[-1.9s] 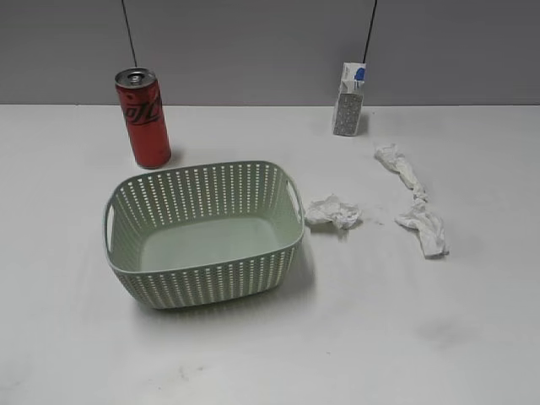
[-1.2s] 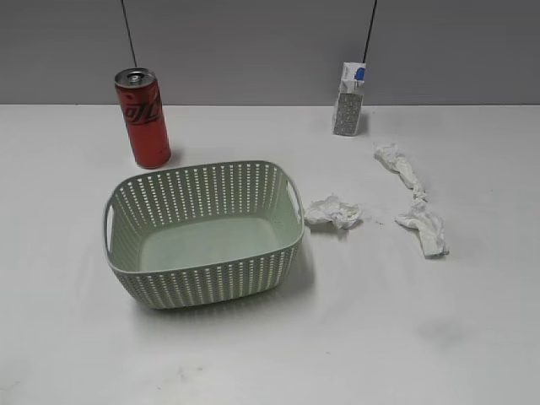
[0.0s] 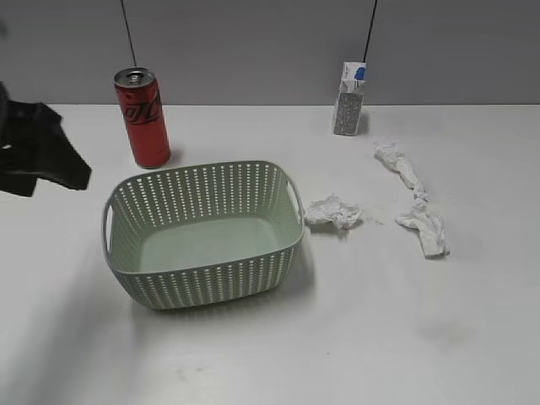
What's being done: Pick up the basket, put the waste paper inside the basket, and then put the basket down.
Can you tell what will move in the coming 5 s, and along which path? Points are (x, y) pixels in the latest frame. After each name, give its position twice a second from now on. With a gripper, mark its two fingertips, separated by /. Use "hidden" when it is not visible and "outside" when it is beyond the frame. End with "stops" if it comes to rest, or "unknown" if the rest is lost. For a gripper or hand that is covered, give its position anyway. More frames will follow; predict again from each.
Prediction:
green perforated plastic basket: (204, 234) (204, 234) (199, 243) (190, 241) (184, 233) stops
bent crumpled white tissue: (424, 229) (424, 229) (424, 229) (424, 229) (424, 229) (397, 211) (322, 162) (246, 113) (237, 150) (245, 208) (249, 233)
robot's left gripper: (33, 185)/(80, 182) (89, 235)/(134, 235) (121, 240)/(137, 239) (117, 232)/(117, 232) (112, 220)/(112, 220) (109, 225)/(109, 225) (108, 226)/(108, 226) (109, 225)/(109, 225) (109, 225)/(109, 225) (110, 223)/(110, 223) (111, 221)/(111, 221)
robot's right gripper: outside outside outside outside (496, 228)/outside (412, 225)/(448, 220) (429, 213)/(430, 213) (289, 121)/(289, 121) (206, 197)/(253, 168) (310, 133)/(354, 122) (320, 221)/(356, 206)

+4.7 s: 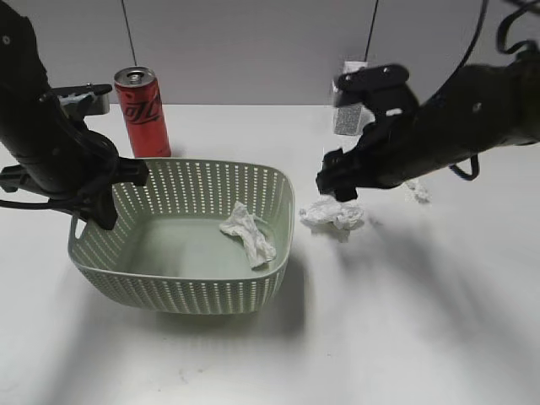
green perforated plastic basket: (183, 235) (184, 234) (184, 232) (185, 230) (186, 229) (187, 228) stops
bent crumpled white tissue: (249, 234) (249, 232) (250, 230) (251, 229) (252, 227) (254, 225) stops
crumpled white tissue wad: (332, 213) (329, 205) (335, 148) (264, 111) (204, 193) (209, 256) stops
long twisted white tissue: (402, 170) (402, 170) (402, 170) (402, 170) (402, 170) (402, 170) (402, 170) (402, 171) (386, 155) (275, 80) (221, 192)
robot's right gripper: (320, 187)/(360, 174) (321, 219)/(351, 204) (343, 200)/(343, 200) (312, 101)/(312, 101) (207, 199)/(240, 175) (328, 135)/(371, 120) (388, 165)/(425, 155) (389, 187)/(413, 180) (415, 169)/(415, 169) (283, 108)/(284, 108) (215, 182)/(263, 158)

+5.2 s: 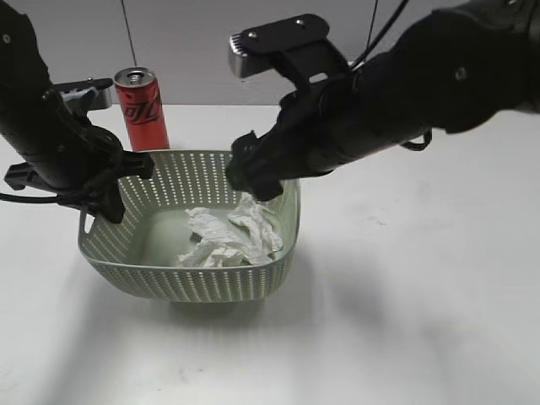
green perforated plastic basket: (190, 225) (222, 215) (254, 205) (259, 221) stops
bent crumpled white tissue: (256, 223) (281, 211) (305, 199) (305, 219) stops
crumpled white tissue wad: (211, 255) (241, 242) (272, 230) (270, 246) stops
long twisted white tissue: (226, 236) (249, 224) (272, 212) (272, 228) stops
robot's left gripper: (118, 216)/(118, 216) (125, 218)/(125, 218) (178, 202)/(178, 202) (168, 218)/(204, 212) (134, 161)/(186, 157) outside/(40, 89) outside outside outside stops
robot's right gripper: (235, 177)/(283, 153) (413, 105)/(461, 93) (512, 79)/outside outside outside outside stops

